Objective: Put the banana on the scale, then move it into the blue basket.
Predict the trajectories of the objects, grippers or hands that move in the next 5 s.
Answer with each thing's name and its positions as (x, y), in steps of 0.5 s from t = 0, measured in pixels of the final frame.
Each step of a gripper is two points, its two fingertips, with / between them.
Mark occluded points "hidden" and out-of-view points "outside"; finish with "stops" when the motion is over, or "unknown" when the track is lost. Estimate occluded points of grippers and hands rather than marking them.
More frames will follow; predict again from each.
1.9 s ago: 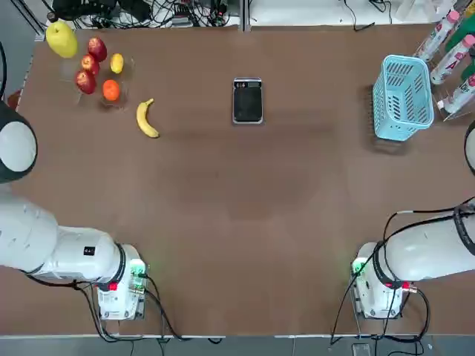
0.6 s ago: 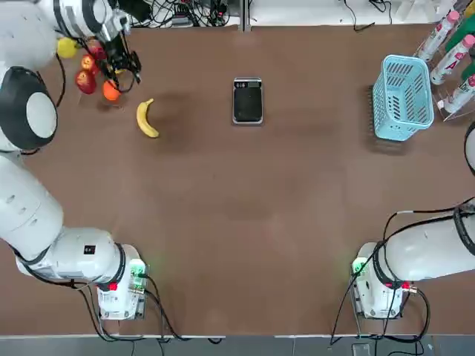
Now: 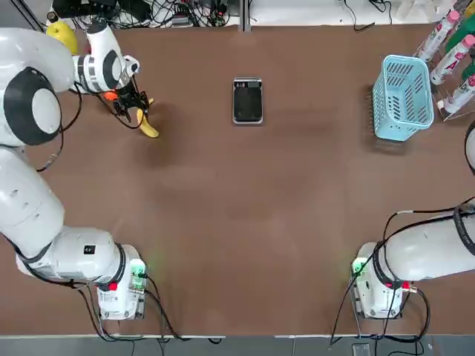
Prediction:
yellow banana: (145, 119) (145, 119) (163, 106) (185, 89) (208, 78) (237, 90) (244, 98) (247, 101) stops
left gripper: (129, 120)/(147, 114) (135, 122)/(148, 117) (153, 108)/(165, 103) (175, 90)/(187, 85) (199, 77)/(210, 73) (226, 88)/(237, 85) (234, 98)/(245, 94) (236, 102)/(250, 97) (234, 103)/(251, 97) (229, 91)/(248, 83) (196, 53)/(218, 45)

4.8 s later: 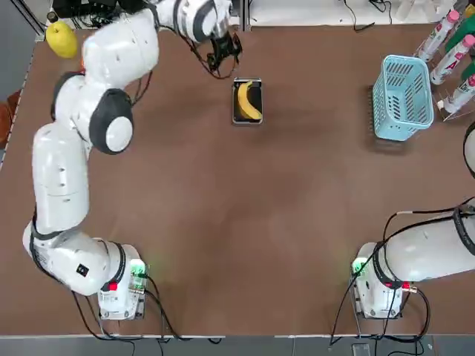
yellow banana: (247, 102) (247, 102) (247, 102) (247, 102) (247, 102) (247, 102) hidden hidden hidden (294, 68) (351, 69)
left gripper: (218, 71)/(238, 62) (163, 27)/(187, 19) outside outside outside outside outside outside outside outside outside
right gripper: outside outside (284, 15)/(310, 16) (250, 63)/(272, 64) (235, 88)/(255, 88) (235, 99)/(254, 100) (236, 102)/(251, 103) (237, 101)/(250, 102) (247, 86)/(258, 87) (283, 65)/(295, 67) (338, 65)/(350, 66)

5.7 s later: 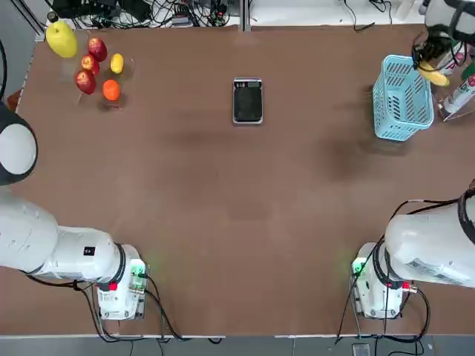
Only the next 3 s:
yellow banana: (430, 70) (420, 86) (415, 85) (395, 100) stops
right gripper: (416, 65)/(428, 66) (406, 81)/(418, 81) (402, 79)/(414, 80) (396, 74)/(415, 74) (382, 45)/(405, 46) (379, 21)/(404, 23) (388, 10)/(415, 11)

